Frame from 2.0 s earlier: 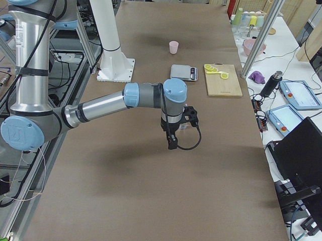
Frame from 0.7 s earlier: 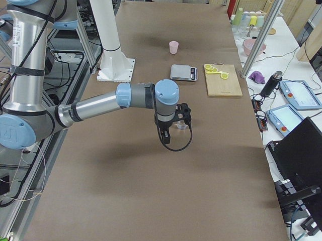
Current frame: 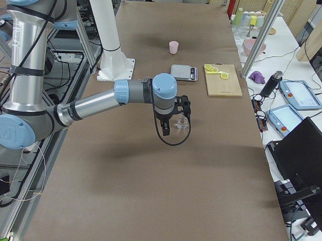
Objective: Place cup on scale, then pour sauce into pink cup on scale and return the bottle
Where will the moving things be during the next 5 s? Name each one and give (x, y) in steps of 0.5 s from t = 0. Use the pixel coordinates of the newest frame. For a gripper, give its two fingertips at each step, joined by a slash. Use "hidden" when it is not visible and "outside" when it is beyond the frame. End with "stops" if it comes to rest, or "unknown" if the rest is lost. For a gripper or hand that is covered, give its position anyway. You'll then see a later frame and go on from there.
pink cup: (174, 47) (174, 47) (174, 47) (174, 47) (174, 47) (174, 47) (174, 48) (174, 50) (178, 53) (181, 58) (183, 63)
robot's left gripper: outside/(179, 1) (183, 5)/(183, 8) (177, 25)/(178, 30) (175, 36)/(176, 41) (176, 39)/(177, 43) (177, 41)/(177, 45) (175, 44)/(175, 46) (175, 46)/(175, 46) (179, 50)/(179, 50) (185, 56)/(185, 56) (184, 59)/(184, 59)

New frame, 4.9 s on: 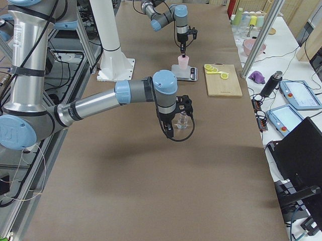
robot's left gripper: (184, 59)/(184, 59) (184, 60)/(184, 61) (185, 58)/(184, 62) (185, 46)/(183, 51) (186, 27)/(185, 31) (188, 16)/(186, 20) stops
robot's right gripper: (165, 120)/(169, 136) (165, 120)/(169, 136) (165, 120)/(169, 136) (165, 120)/(169, 136) (166, 120)/(170, 136) (169, 120)/(178, 134) (175, 126)/(187, 137) (182, 122)/(193, 131) (179, 121)/(187, 127) (173, 121)/(181, 129) (174, 116)/(185, 126)

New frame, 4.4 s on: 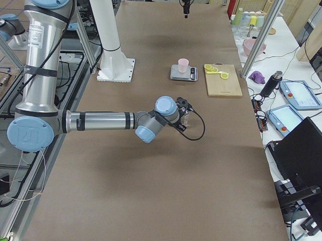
clear glass sauce bottle: (183, 118) (183, 118) (183, 118) (183, 118) (183, 118) (184, 118) (184, 118) (184, 118) (183, 118) (183, 117) (185, 109)
robot's right gripper: (174, 123)/(181, 129) (173, 117)/(184, 127) (177, 112)/(189, 121) (178, 114)/(188, 124) (181, 110)/(190, 120) (182, 109)/(191, 118) (183, 112)/(192, 120) (183, 111)/(193, 119) (181, 112)/(190, 119) (182, 113)/(189, 119) (186, 109)/(193, 115)

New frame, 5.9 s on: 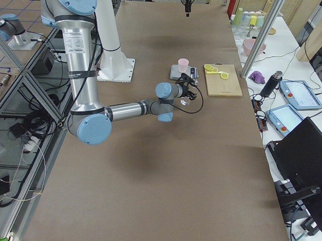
clear glass sauce bottle: (190, 92) (184, 83) (179, 74) (178, 73) (179, 73) (179, 74) (180, 75) (181, 74) (182, 74) stops
robot's right gripper: (187, 84)/(194, 90) (182, 74)/(187, 77) (179, 72)/(184, 74) (177, 75)/(183, 75) (177, 76)/(183, 75) (179, 76)/(185, 73) (180, 78)/(187, 76) (181, 78)/(188, 75) (182, 78)/(189, 74) stops

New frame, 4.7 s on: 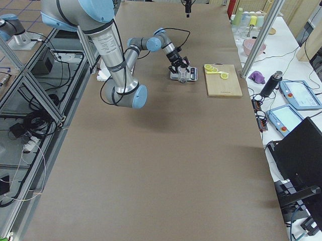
clear glass sauce bottle: (183, 73) (183, 72) (183, 71) (184, 71) (184, 71) (183, 78) (181, 85) (184, 97) (187, 109) (190, 122) (188, 128)
robot's right gripper: (182, 78)/(189, 74) (182, 75)/(190, 71) (183, 75)/(190, 71) (184, 74)/(191, 70) (184, 73)/(191, 70) (181, 75)/(187, 74) (181, 85)/(187, 87) (183, 96)/(188, 101) (190, 109)/(195, 116) (190, 119)/(197, 126) (189, 122)/(196, 130)

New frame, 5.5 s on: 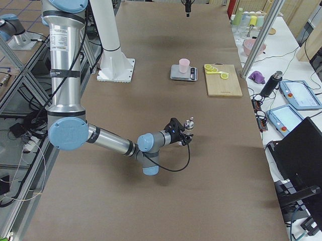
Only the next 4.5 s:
clear glass sauce bottle: (186, 134) (184, 135) (183, 136) (183, 137) (182, 138) (181, 138) (181, 138) stops
robot's right gripper: (186, 127)/(193, 135) (185, 129)/(192, 136) (183, 130)/(190, 138) (183, 131)/(190, 138) (183, 130)/(190, 138) (183, 130)/(190, 138) (181, 130)/(189, 139) (178, 131)/(188, 142) (172, 136)/(182, 148) (168, 144)/(177, 158)

